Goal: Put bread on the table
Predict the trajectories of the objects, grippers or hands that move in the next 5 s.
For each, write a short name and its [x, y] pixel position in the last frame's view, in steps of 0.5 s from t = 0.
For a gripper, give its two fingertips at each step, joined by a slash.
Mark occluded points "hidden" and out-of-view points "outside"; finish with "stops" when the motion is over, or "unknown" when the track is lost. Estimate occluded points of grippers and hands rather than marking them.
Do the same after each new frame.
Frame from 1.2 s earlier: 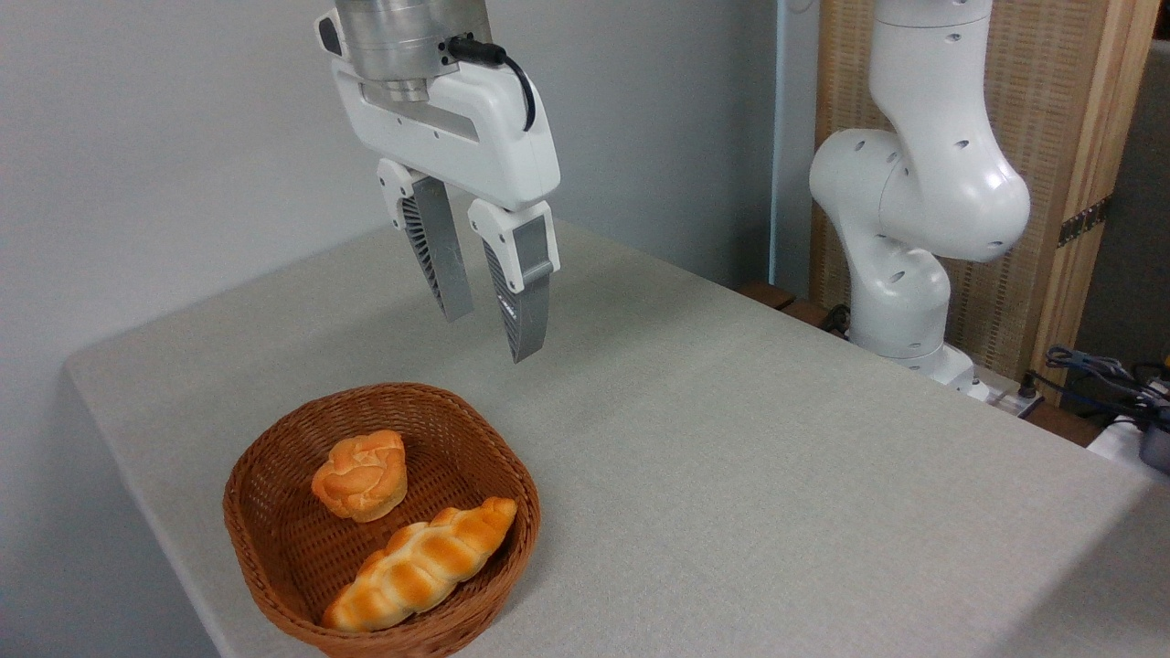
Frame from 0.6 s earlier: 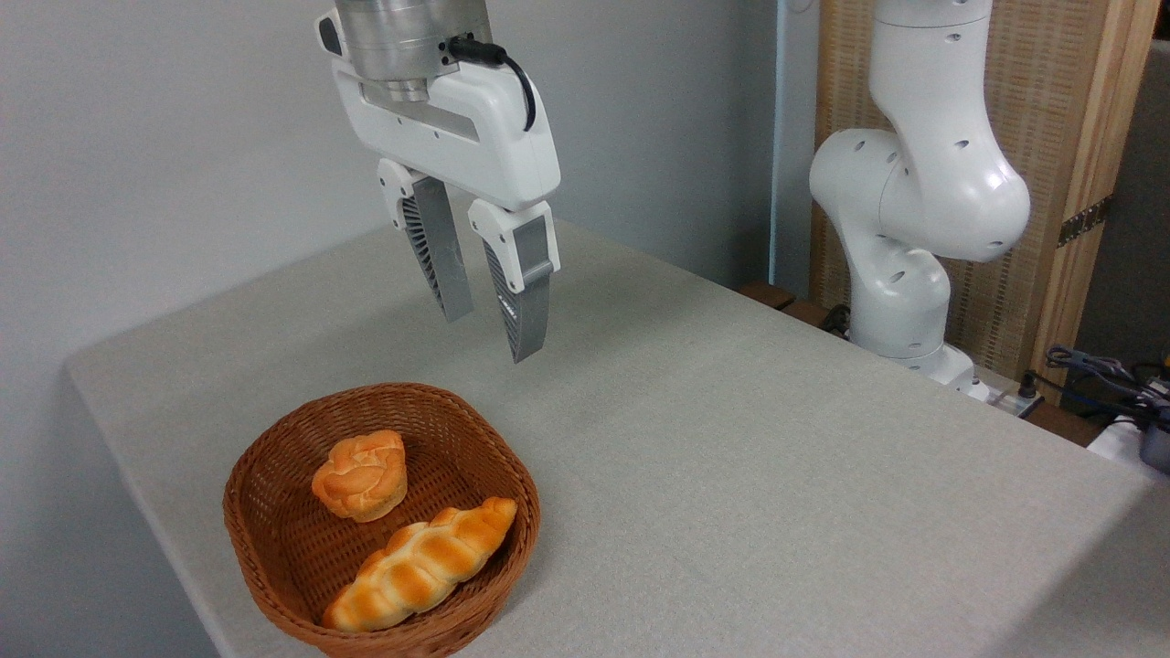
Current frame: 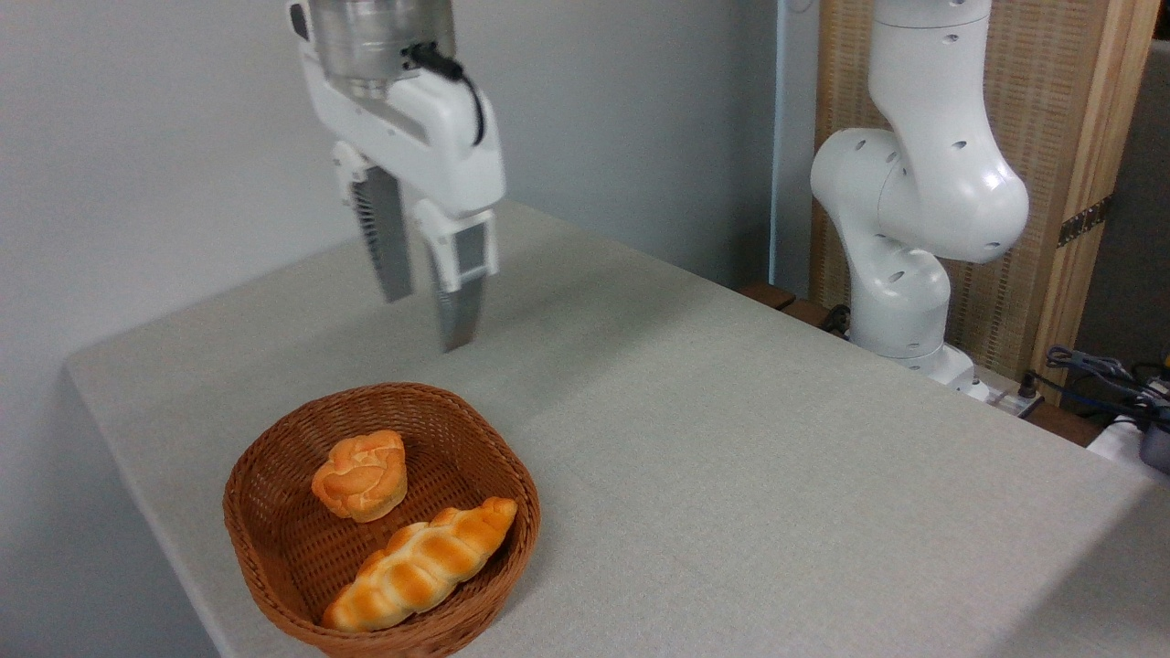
round golden bread roll: [362, 475] [362, 475] [361, 477] [360, 479] [360, 479] [359, 478] [399, 440] [503, 374] [563, 371] [570, 406] [578, 409]
robot gripper: [399, 298]/[457, 345] [307, 349]/[346, 408] [337, 402]/[356, 452] [367, 455]/[367, 497] [364, 463]/[364, 493] [361, 468]/[360, 488] [399, 426]/[401, 446] [499, 360]/[506, 378] [556, 360]/[562, 379] [561, 397]/[565, 417] [567, 380]/[567, 422]

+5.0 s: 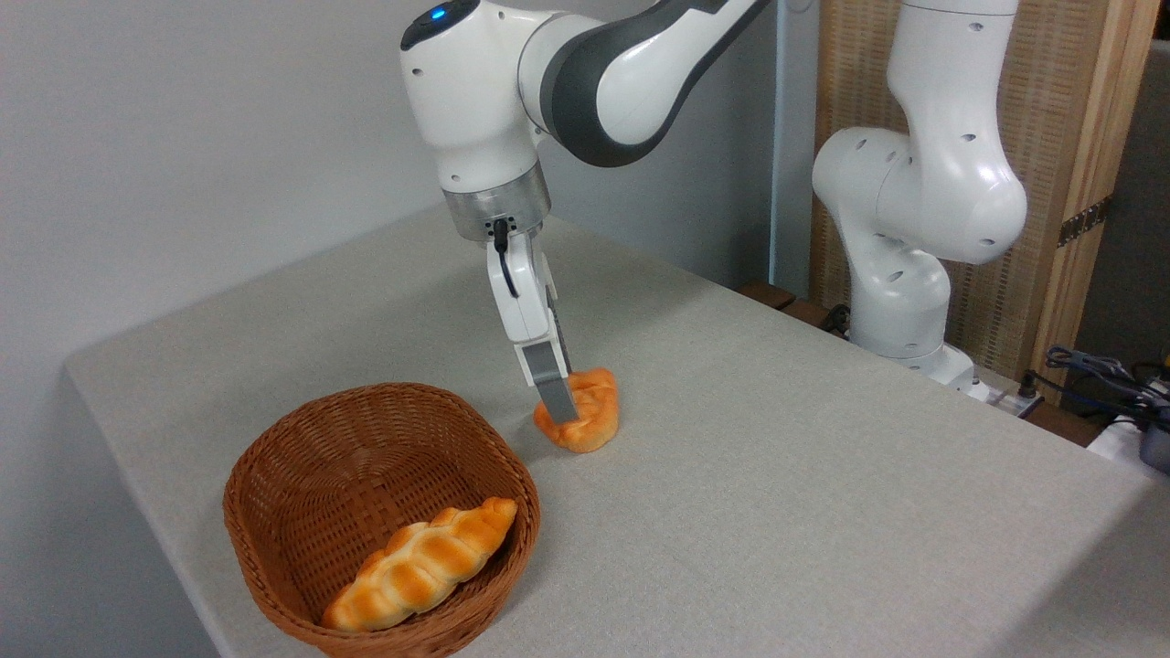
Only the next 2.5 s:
robot gripper: [567, 380]/[567, 422] [513, 350]/[541, 390] [423, 324]/[487, 360] [394, 334]/[465, 369] [426, 332]/[500, 365] [435, 328]/[505, 362]

